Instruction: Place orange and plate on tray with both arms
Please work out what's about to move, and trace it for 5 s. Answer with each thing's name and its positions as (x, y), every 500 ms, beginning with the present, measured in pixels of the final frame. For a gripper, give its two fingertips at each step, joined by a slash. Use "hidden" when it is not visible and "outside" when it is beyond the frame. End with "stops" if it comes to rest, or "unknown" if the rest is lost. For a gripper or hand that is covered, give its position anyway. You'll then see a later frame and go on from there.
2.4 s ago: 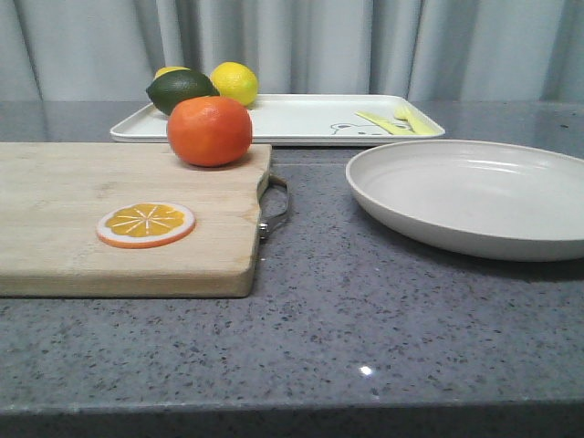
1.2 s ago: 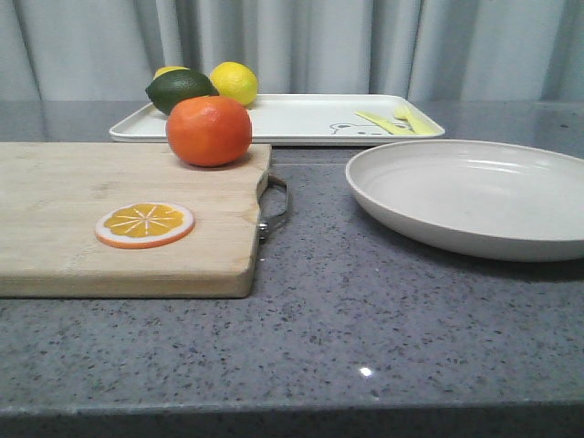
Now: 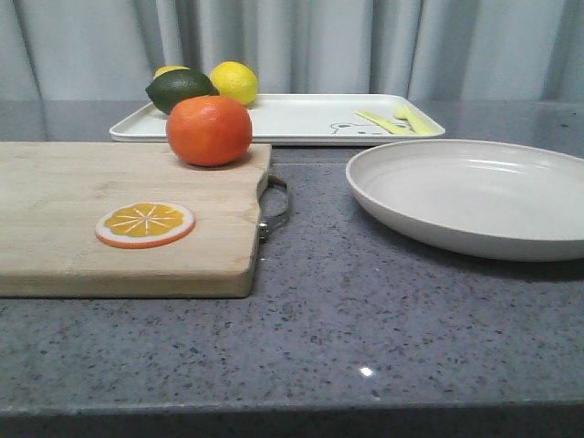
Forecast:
whole orange: (209, 130) (209, 130) (209, 130) (209, 130) (209, 130) (217, 118) (269, 109) (426, 147) (466, 165) (473, 168) (473, 168)
robot's left gripper: outside outside outside (170, 32)/(228, 26) (193, 106)/(248, 104) (197, 113)/(243, 112) (260, 73)/(306, 69) (427, 119)/(487, 120) (449, 144)/(510, 148) (452, 133)/(538, 134) (406, 64)/(443, 58)

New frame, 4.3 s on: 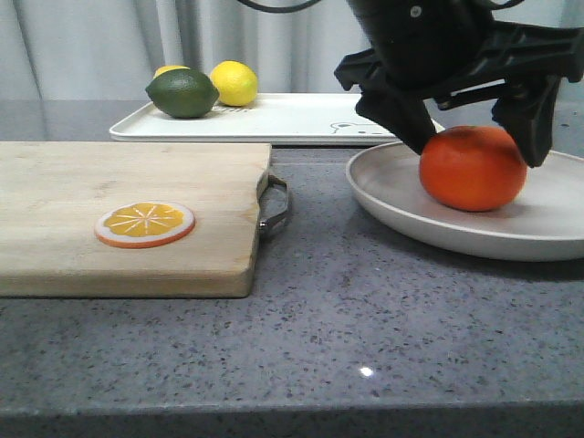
whole orange: (473, 168) (473, 168) (473, 168) (473, 168) (473, 168) (473, 168) (473, 168) (472, 167) (448, 154) (395, 83) (327, 57)
round white plate: (487, 199) (487, 199) (487, 199) (487, 199) (487, 199) (487, 199) (487, 199) (486, 199) (467, 181) (419, 105) (345, 77)
robot's left gripper: (446, 149)/(527, 151) (435, 103)/(512, 99) outside outside outside outside stops
robot's right gripper: outside outside outside outside outside outside outside outside outside (532, 80)/(537, 82) (435, 73)/(439, 75)

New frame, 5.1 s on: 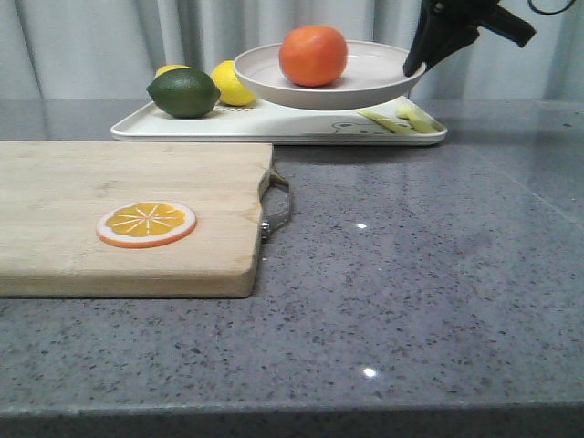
whole orange: (313, 56) (290, 68) (288, 78) (288, 97) (282, 97) stops
round white plate: (329, 75) (303, 86) (299, 93) (298, 110) stops
robot's right gripper: (419, 73)/(422, 74) (384, 89)/(387, 90) (378, 99)/(381, 101) (375, 108)/(382, 112) (384, 74)/(398, 82) (415, 35)/(415, 35) outside outside outside outside outside

